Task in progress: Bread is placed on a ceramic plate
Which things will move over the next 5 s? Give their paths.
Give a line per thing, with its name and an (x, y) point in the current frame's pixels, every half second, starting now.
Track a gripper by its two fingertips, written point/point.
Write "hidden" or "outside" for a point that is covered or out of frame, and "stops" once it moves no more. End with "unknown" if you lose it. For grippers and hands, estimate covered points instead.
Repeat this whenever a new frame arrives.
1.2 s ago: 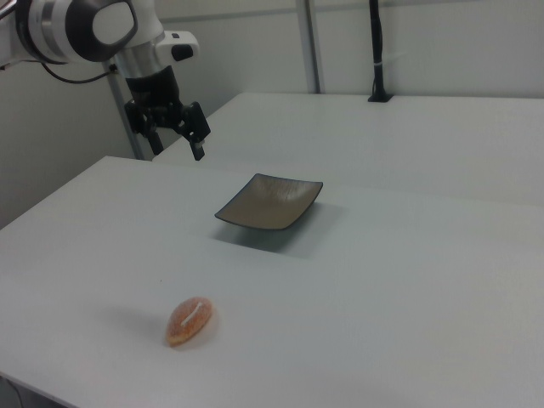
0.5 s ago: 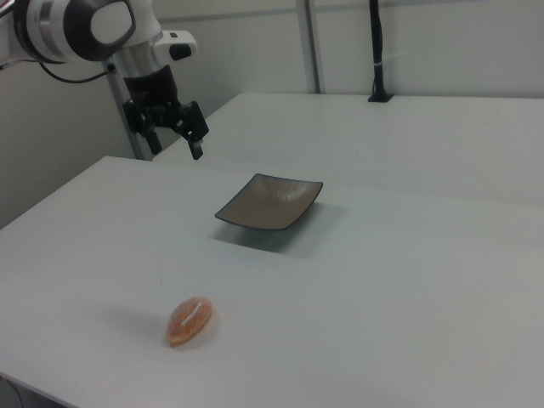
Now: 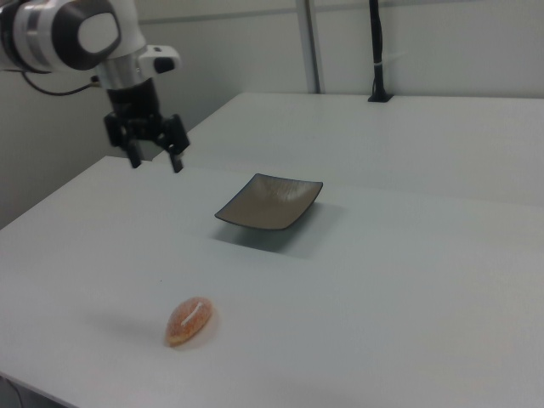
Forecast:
oval bread roll: (189, 321) (189, 321) (189, 321) (189, 321) (189, 321) (189, 321) (185, 318) (181, 314) (186, 287) (197, 242) (208, 197)
gripper: (178, 171)/(139, 167) (140, 213)/(100, 209) (142, 273)/(102, 269) (161, 298)/(123, 294) (185, 308)/(148, 301) (195, 314)/(160, 308) (200, 325)/(170, 321) (194, 326)/(181, 324) (197, 310)/(186, 309) (207, 259)/(196, 258) (219, 205)/(208, 204)

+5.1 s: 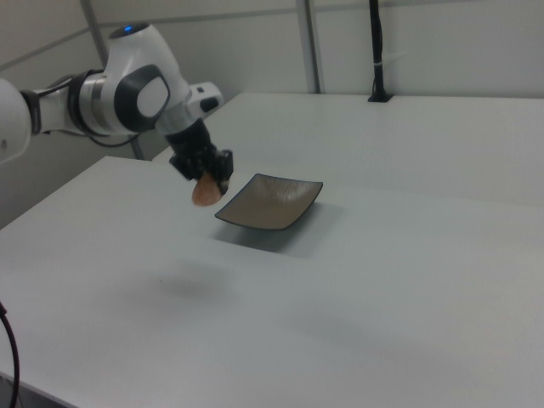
oval bread roll: (211, 184) (232, 179) (253, 174) (267, 176) (274, 186) (282, 195) (283, 201) stops
gripper: (225, 194)/(214, 194) (259, 169)/(249, 170) (274, 167)/(267, 168) (280, 182)/(273, 182) (293, 191)/(286, 191) (296, 192)/(285, 193) (297, 194)/(277, 197) (281, 177)/(261, 179) (252, 134)/(236, 125) (184, 148)/(173, 134) (171, 168)/(145, 154)

